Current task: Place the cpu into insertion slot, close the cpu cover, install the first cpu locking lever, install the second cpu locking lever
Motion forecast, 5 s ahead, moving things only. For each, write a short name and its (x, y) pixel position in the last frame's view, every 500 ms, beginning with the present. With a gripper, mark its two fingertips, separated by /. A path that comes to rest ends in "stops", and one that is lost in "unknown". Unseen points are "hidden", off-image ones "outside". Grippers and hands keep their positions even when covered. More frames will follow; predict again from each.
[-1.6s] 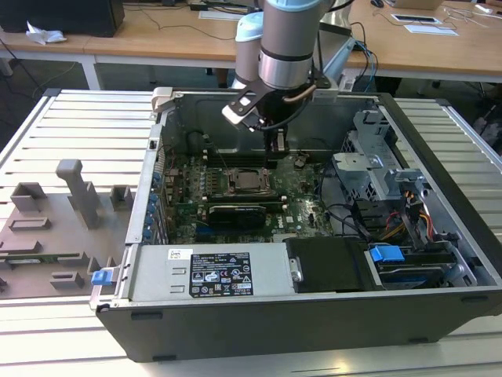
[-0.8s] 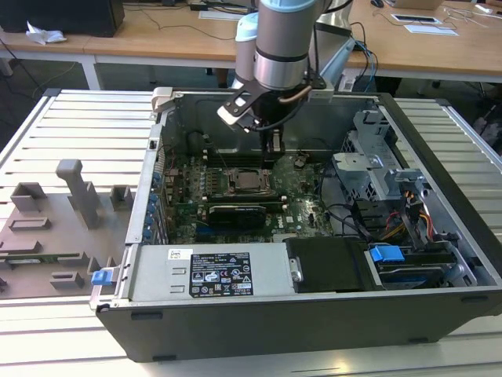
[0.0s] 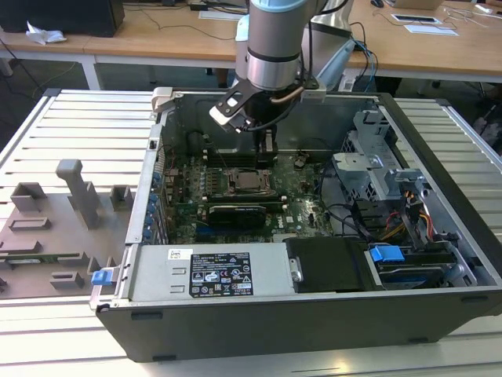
first metal cpu locking lever: (260, 173) (257, 173) (255, 173) (254, 174) (252, 174) (251, 175) (249, 175) (249, 176) (247, 180) stops
gripper: (261, 169)/(261, 168) (257, 169)/(256, 169) (253, 169)/(253, 169) (250, 169)/(250, 169) (247, 169)/(247, 169) (245, 169)/(245, 169) (243, 170)/(243, 170) (243, 171)/(243, 171) (242, 173)/(242, 173) (236, 176)/(236, 176) (234, 179)/(234, 178)

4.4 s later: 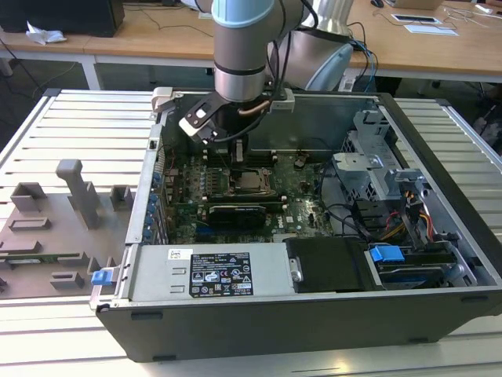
gripper: (237, 175)/(237, 175) (234, 178)/(234, 178) (233, 180)/(233, 180) (234, 180)/(234, 180) (240, 178)/(240, 178) (241, 172)/(241, 172) (241, 167)/(241, 166) (242, 162)/(242, 162) (242, 157)/(242, 157) (242, 150)/(242, 150) (243, 145)/(243, 145)

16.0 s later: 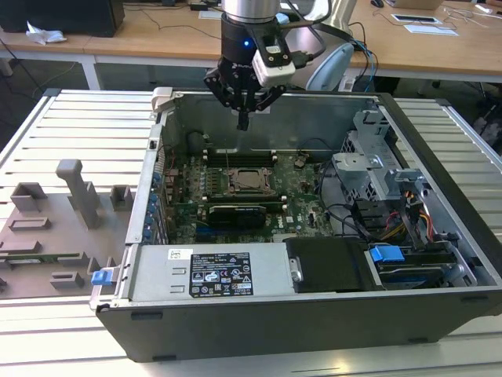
gripper: (243, 129)/(243, 129) (243, 129)/(243, 129) (243, 129)/(243, 129) (243, 129)/(243, 129) (242, 129)/(241, 129) (235, 129)/(235, 129) (230, 129)/(230, 129) (228, 130)/(228, 130) (227, 132)/(227, 132) stops

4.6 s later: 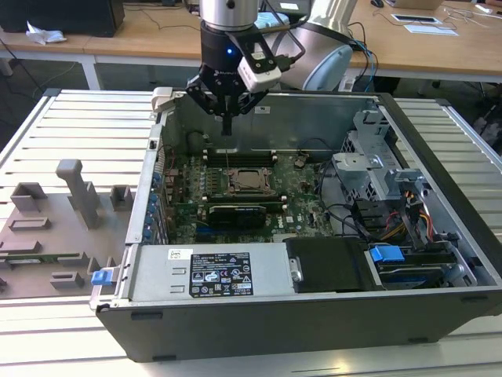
gripper: (227, 134)/(227, 134) (227, 136)/(227, 136) (227, 138)/(226, 138) (223, 141)/(223, 141) (222, 141)/(221, 141) (221, 139)/(221, 139) (221, 140)/(221, 140) (221, 142)/(221, 142) (221, 143)/(221, 143) (221, 145)/(221, 145) (221, 148)/(221, 148)

